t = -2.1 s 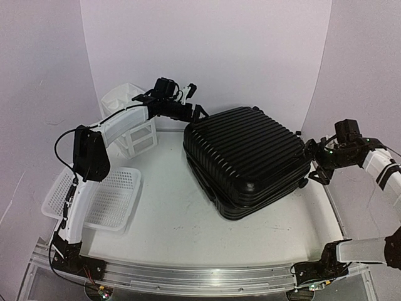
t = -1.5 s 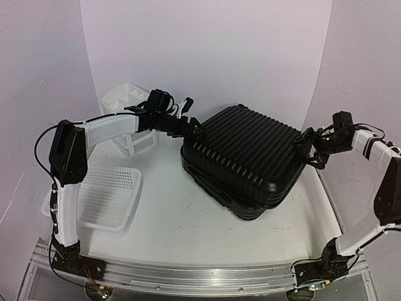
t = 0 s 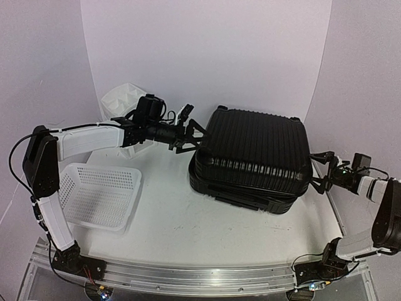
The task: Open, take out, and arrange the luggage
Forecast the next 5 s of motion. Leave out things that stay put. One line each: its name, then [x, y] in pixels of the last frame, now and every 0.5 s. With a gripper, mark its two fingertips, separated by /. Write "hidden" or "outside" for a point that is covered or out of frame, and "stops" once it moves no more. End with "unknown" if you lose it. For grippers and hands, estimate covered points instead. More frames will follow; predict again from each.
black hard-shell suitcase: [251, 159] [251, 159] [252, 158] [254, 155] [255, 140] [256, 134] [255, 129] [257, 127] [260, 126] stops
robot's left gripper: [200, 147]/[211, 138] [180, 152]/[188, 148] [188, 167]/[197, 165] [194, 145]/[204, 142] [189, 130]/[205, 128] [182, 140]/[200, 141] [190, 166]/[200, 165] [199, 167]/[206, 164] [198, 165]/[215, 164] [132, 92]/[149, 97] [128, 103]/[139, 106]
robot's right gripper: [310, 156]/[308, 178] [315, 179]/[320, 192] [303, 189]/[305, 197] [309, 158]/[310, 170] [303, 121]/[305, 135] [296, 109]/[300, 122] [291, 98]/[295, 109] [286, 103]/[292, 114] [289, 108]/[304, 120] [269, 155]/[287, 161] [280, 149]/[297, 154]

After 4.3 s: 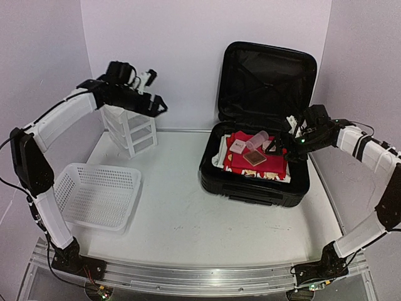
white plastic drawer organizer: [129, 120] [128, 120] [128, 120] [135, 125] [156, 134] [161, 135] stops
robot's left gripper: [149, 106]/[168, 111] [127, 100]/[139, 103] [132, 105]/[140, 107] [145, 107]/[148, 107] [178, 115]/[181, 116] [180, 120]/[183, 121] [161, 110]/[176, 112] [129, 138]/[137, 128] [137, 146]/[141, 137] [138, 149]/[145, 138] [134, 103]/[145, 99]
robot's right gripper: [267, 151]/[284, 158] [279, 148]/[296, 154] [279, 149]/[297, 155] [278, 153]/[295, 160] [279, 157]/[296, 163] [279, 157]/[296, 163] [272, 157]/[289, 163] [268, 158]/[285, 164] [268, 161]/[285, 167] [266, 155]/[286, 161] [262, 146]/[283, 149]

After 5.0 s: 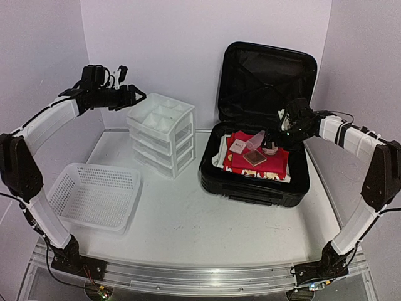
white plastic drawer organizer: [162, 135] [162, 135] [169, 141] [170, 144] stops
translucent plastic bottle: [257, 140] [257, 140] [257, 140] [257, 140] [256, 140] [255, 140] [254, 140] [248, 127] [230, 135] [222, 150] [219, 156]
robot's left gripper: [135, 101]/[146, 97] [151, 118]/[162, 116] [161, 125]/[173, 121] [159, 129]/[174, 123] [141, 117]/[159, 114] [136, 124]/[154, 122] [132, 124]/[151, 122] [134, 119]/[152, 116] [187, 128]/[194, 119] [207, 140]/[213, 128] [210, 148]/[217, 140]
robot's right gripper: [262, 146]/[283, 149] [260, 143]/[281, 146] [262, 143]/[282, 146] [259, 135]/[277, 144] [256, 127]/[270, 139] [251, 130]/[262, 139] [251, 134]/[260, 140] [245, 124]/[254, 128] [220, 125]/[222, 125] [213, 149]/[214, 146] [210, 152]/[212, 148]

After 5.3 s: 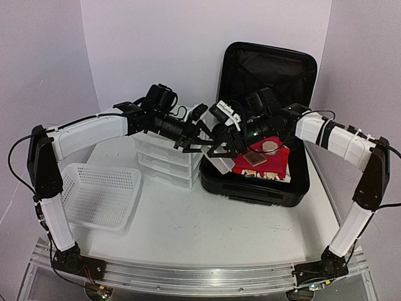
translucent plastic bottle: [218, 157] [203, 137] [189, 121] [178, 115] [171, 111] [170, 110] [174, 110] [182, 109] stops
robot's left gripper: [210, 150]/[218, 143] [206, 146]/[214, 143] [174, 94]/[184, 97] [171, 103]/[181, 107] [167, 103]/[177, 108] [165, 103]/[174, 109] [171, 94]/[181, 99] [179, 95]/[187, 98] [182, 104]/[188, 103] [181, 106]/[188, 105] [175, 112]/[188, 105]
robot's right gripper: [208, 155]/[210, 150] [207, 156]/[213, 146] [246, 125]/[260, 118] [246, 132]/[261, 125] [246, 133]/[260, 126] [244, 135]/[259, 129] [242, 136]/[256, 131] [208, 137]/[220, 126] [189, 136]/[195, 118] [184, 128]/[187, 121] [181, 118]/[185, 114]

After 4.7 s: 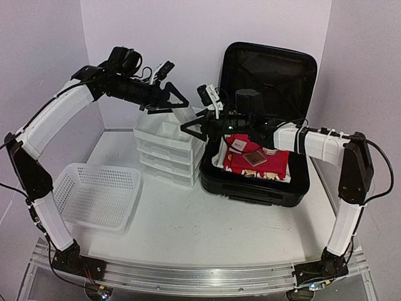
translucent plastic bottle: [184, 114] [185, 110] [181, 108] [171, 107] [161, 106] [151, 103] [157, 105] stops
robot's left gripper: [176, 109]/[188, 105] [178, 106]/[190, 99] [181, 96]/[189, 92] [179, 97]/[187, 94] [163, 93]/[173, 94] [146, 91]/[157, 93] [156, 92]/[166, 94] [159, 96]/[168, 99] [151, 95]/[170, 100] [122, 78]/[144, 76] [133, 115]/[150, 109]
robot's right gripper: [182, 127]/[186, 122] [179, 117]/[183, 113] [178, 119]/[182, 114] [176, 122]/[185, 114] [185, 138]/[198, 127] [210, 134]/[226, 122] [217, 136]/[234, 122] [218, 142]/[235, 128] [219, 142]/[235, 129] [249, 142]/[269, 136] [262, 154]/[282, 157]

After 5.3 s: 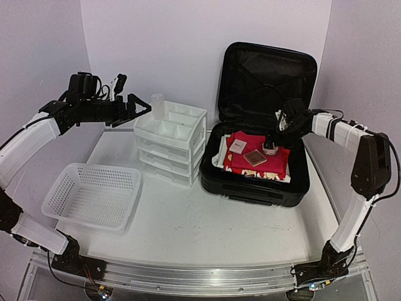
pink octagonal powder jar: [270, 147] [270, 147] [269, 147] [263, 138] [222, 146] [213, 143] [208, 140] [174, 121] [144, 103] [149, 111] [154, 118]
robot's left gripper: [135, 115]/[150, 109] [130, 112]/[146, 106] [130, 115]/[146, 108] [135, 118]/[150, 111] [181, 137]/[191, 125] [199, 138]/[206, 128] [202, 138]/[206, 133] [178, 123]/[181, 119] [138, 98]/[142, 93] [147, 111]/[152, 107] [151, 116]/[156, 113]
robot's right gripper: [265, 146]/[284, 147] [263, 151]/[279, 149] [264, 151]/[277, 149] [260, 144]/[270, 142] [222, 155]/[229, 147] [209, 151]/[216, 142] [208, 151]/[216, 142] [206, 147]/[222, 133] [216, 147]/[233, 133] [222, 143]/[240, 129] [222, 144]/[240, 129]

